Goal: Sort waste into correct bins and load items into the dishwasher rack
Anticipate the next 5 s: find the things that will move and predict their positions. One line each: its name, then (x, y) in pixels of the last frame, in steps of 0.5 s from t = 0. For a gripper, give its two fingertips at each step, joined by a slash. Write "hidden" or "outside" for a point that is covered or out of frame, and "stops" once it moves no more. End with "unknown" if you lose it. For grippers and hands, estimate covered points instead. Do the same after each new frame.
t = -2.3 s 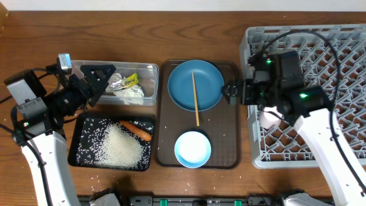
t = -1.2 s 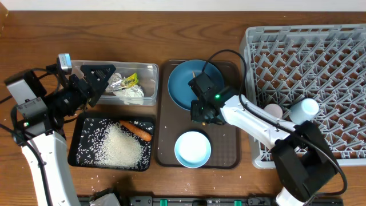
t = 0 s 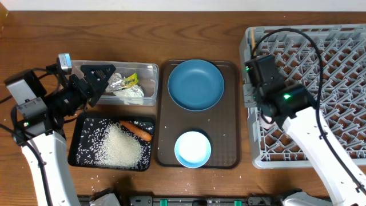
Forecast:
wooden chopstick: (256, 61) (269, 59) (257, 65) (255, 76) stops
robot's right gripper: (257, 89)/(257, 89) (268, 84)/(268, 84) (260, 85)/(268, 85) (258, 88)/(271, 86) (235, 94)/(247, 93) (193, 121)/(203, 118) (169, 157)/(179, 149) (168, 164)/(174, 160) (173, 162)/(173, 162) (169, 158)/(174, 154) (172, 159)/(179, 153)

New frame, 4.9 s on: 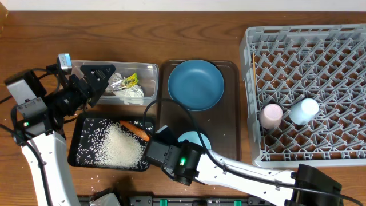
light blue bowl: (193, 149) (193, 149) (193, 149) (195, 148) (201, 143) (205, 126) (238, 100) (267, 76) (255, 72) (262, 68) (264, 70)
robot's right gripper: (172, 158)/(179, 153) (174, 159)/(181, 154) (175, 161)/(183, 155) (182, 162)/(185, 161) (184, 161)/(184, 161) (188, 143)/(188, 143) (246, 95)/(246, 95) (254, 84)/(254, 84) (254, 81)/(254, 81) (269, 70)/(269, 70) (268, 72)/(268, 72)

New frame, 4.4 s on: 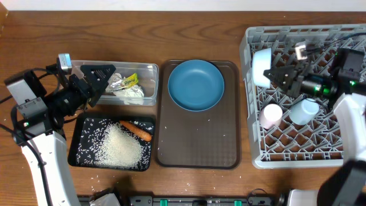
light blue bowl: (262, 68) (263, 70) (266, 74) (269, 83) (272, 88) stops
dark blue plate: (196, 85) (196, 85) (196, 85) (196, 85) (196, 85) (196, 85) (196, 85) (196, 85) (196, 85) (197, 85) (187, 78)
robot's right gripper: (266, 71)/(266, 71) (268, 72)/(268, 72) (274, 72)/(273, 72) (295, 77)/(295, 77) (301, 82)/(301, 83) (254, 79)/(255, 79) (194, 100)/(205, 92) (174, 104)/(183, 95) (170, 108)/(178, 99) (176, 106)/(177, 105) (170, 97)/(170, 97)

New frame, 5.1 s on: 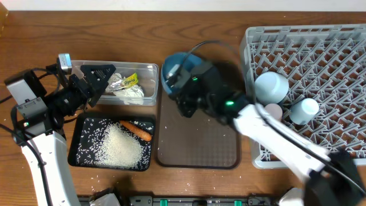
dark blue plate: (185, 76) (227, 67) (269, 58) (303, 56) (315, 69) (314, 81) stops
light blue cup: (304, 111) (304, 111) (304, 111) (304, 111) (302, 113) (299, 117) stops
robot's right gripper: (172, 94)/(172, 94) (253, 57)/(253, 57) (291, 56)/(291, 56) (312, 59)/(312, 59) (355, 70)/(356, 69) outside (326, 59)/(325, 62) (239, 66)/(239, 63) (222, 70)/(238, 74) (288, 82)/(326, 87) (289, 83)/(328, 86)

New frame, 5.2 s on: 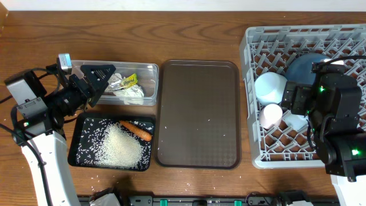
robot's right gripper: (289, 83)/(328, 86) (289, 83)/(328, 86) (290, 84)/(329, 88) (298, 114)/(338, 120) (285, 146)/(321, 151) (287, 146)/(323, 152) (290, 140)/(327, 146) (285, 110)/(320, 114) (271, 115)/(303, 118) (273, 116)/(305, 117) (273, 116)/(306, 117)

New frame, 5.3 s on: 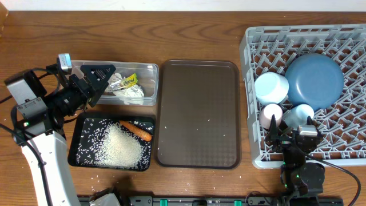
robot's left gripper: (108, 82)/(113, 67) (108, 82)/(113, 67) (118, 83)/(127, 73) (161, 107)/(173, 119) (165, 127)/(177, 152) (164, 144)/(177, 158) (162, 143)/(176, 157) (141, 114)/(162, 128) (118, 115)/(147, 121) (107, 115)/(137, 119) (106, 116)/(136, 118)

